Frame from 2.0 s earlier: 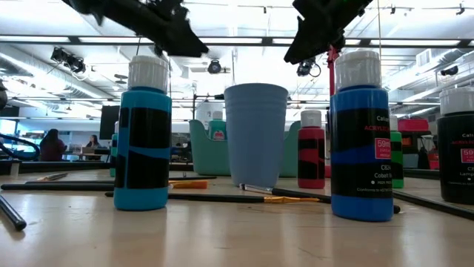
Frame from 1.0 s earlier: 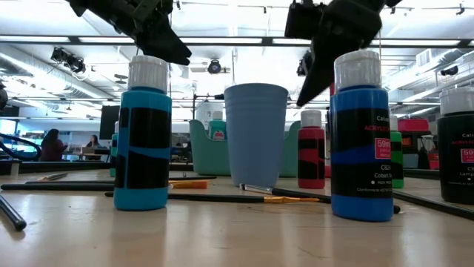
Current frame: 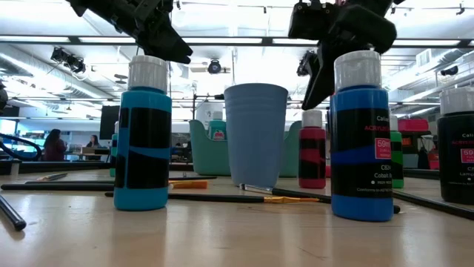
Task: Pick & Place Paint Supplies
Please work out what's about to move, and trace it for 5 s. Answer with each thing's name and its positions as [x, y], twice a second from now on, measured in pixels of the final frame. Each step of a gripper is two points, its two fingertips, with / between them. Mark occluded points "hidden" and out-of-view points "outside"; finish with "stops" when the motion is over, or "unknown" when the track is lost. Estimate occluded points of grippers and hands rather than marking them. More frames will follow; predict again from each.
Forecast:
red paint bottle: [312, 150] [312, 150] [310, 142] [307, 130] [304, 117] hidden hidden hidden hidden hidden hidden
robot's left gripper: [190, 61]/[192, 53] [191, 61]/[193, 53] [191, 61]/[193, 53] [191, 61]/[193, 53] [191, 61]/[193, 53] [191, 61]/[193, 53] [191, 60]/[192, 54] [191, 61]/[192, 55] [191, 61]/[193, 55] [186, 68]/[187, 63] [144, 109]/[140, 107]
robot's right gripper: [310, 107]/[305, 110] [311, 99]/[307, 104] [311, 122]/[306, 125] [310, 126]/[305, 127] [303, 94]/[301, 94] [272, 84]/[275, 84] [280, 135]/[283, 133] [273, 141]/[276, 140] [270, 139]/[275, 138] [271, 123]/[277, 122] [259, 70]/[261, 77]

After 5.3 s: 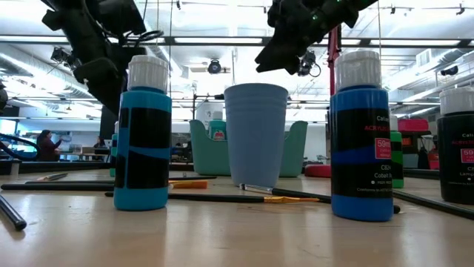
teal green paint bottle: [119, 150] [120, 150] [166, 108] [214, 107] hidden hidden hidden [215, 151] stops
robot's left gripper: [134, 123]/[129, 123] [128, 131]/[127, 133] [177, 85]/[177, 81] [221, 90]/[224, 88] [216, 137]/[221, 137] [214, 137]/[219, 139] [213, 137]/[219, 139] [210, 119]/[215, 123] [215, 82]/[218, 80] [211, 62]/[214, 58] [212, 60]/[216, 56]
robot's right gripper: [256, 62]/[257, 70] [256, 58]/[256, 67] [254, 56]/[254, 65] [249, 62]/[249, 70] [263, 81]/[263, 88] [260, 78]/[260, 86] [257, 78]/[259, 85] [257, 78]/[258, 85] [308, 80]/[307, 86] [371, 102]/[365, 107] [396, 138]/[387, 140]

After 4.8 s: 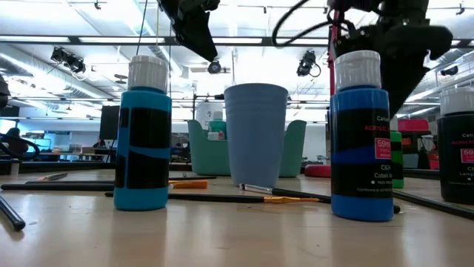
green paint bottle: [392, 152] [387, 151] [338, 120] [268, 53] hidden hidden hidden hidden hidden hidden hidden
robot's left gripper: [212, 60]/[215, 56] [212, 60]/[215, 56] [191, 46]/[193, 43] [168, 12]/[170, 6] [170, 16]/[172, 11] [168, 17]/[169, 13] [165, 19]/[168, 14] [166, 19]/[168, 14] [163, 21]/[165, 16] [165, 19]/[166, 11] [187, 46]/[185, 37]
robot's right gripper: [383, 125]/[375, 128] [389, 142]/[384, 143] [341, 110]/[337, 114] [273, 50]/[274, 52] [275, 119]/[277, 120] [271, 143]/[274, 143] [262, 149]/[265, 149] [261, 150]/[264, 149] [255, 104]/[258, 106] [256, 50]/[256, 56] [255, 13]/[251, 26]

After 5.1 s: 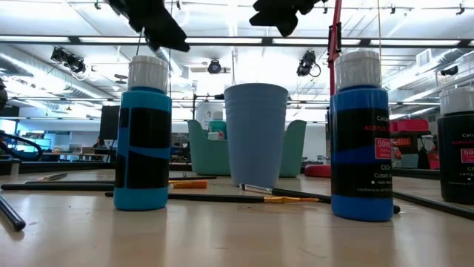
light blue paint bottle: [144, 134] [144, 134] [144, 134] [153, 124] [175, 98] [214, 54] [228, 53] [233, 81] hidden hidden hidden
robot's left gripper: [190, 50]/[186, 39] [172, 30]/[152, 3] [172, 43]/[142, 16] [185, 86]/[146, 63] [176, 90]/[150, 80] [242, 25]/[228, 6] [235, 22]/[232, 14] [239, 79]/[244, 77] [234, 122]/[241, 123] [225, 128]/[233, 129] [228, 136]/[235, 136]
robot's right gripper: [256, 10]/[251, 23] outside/[246, 13] outside/[245, 11] outside/[244, 11] outside/[244, 11] [249, 1]/[245, 15] [269, 22]/[265, 35] [268, 15]/[266, 29] [269, 14]/[267, 28] stops

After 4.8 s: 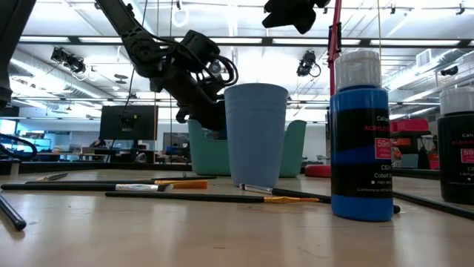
cobalt blue paint bottle: [361, 137] [361, 137] [361, 137] [361, 137] [361, 137] [361, 137] [360, 137] [349, 124] [281, 42] hidden hidden
robot's left gripper: [225, 131]/[233, 131] [229, 133]/[238, 134] [229, 134]/[239, 135] [227, 129]/[238, 131] [232, 87]/[242, 87] [210, 29]/[216, 21] [202, 23]/[207, 13] [197, 33]/[202, 24] [199, 30]/[203, 19] [201, 28]/[203, 15] [202, 24]/[205, 11]
robot's right gripper: [267, 11]/[265, 25] [267, 11]/[265, 25] [267, 11]/[265, 25] [267, 11]/[265, 25] outside/[270, 17] outside [373, 30]/[319, 69] [360, 83]/[331, 97] outside [244, 60]/[246, 61] [249, 118]/[251, 117]

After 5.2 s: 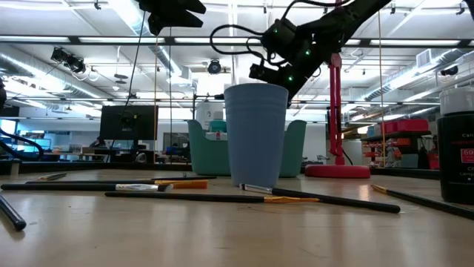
black paint bottle: [461, 147] [461, 147] [461, 147] [461, 147] [461, 147] [461, 147] [461, 147] [461, 147] [461, 147] [451, 141] [431, 126]
robot's right gripper: [252, 126]/[254, 125] [267, 136]/[268, 134] [276, 141]/[278, 139] [274, 140]/[278, 138] [274, 136]/[277, 134] [274, 81]/[275, 86] [358, 31]/[340, 52] [423, 31]/[390, 52] [456, 79]/[412, 97] [470, 121]/[431, 129] [440, 111]/[421, 118]

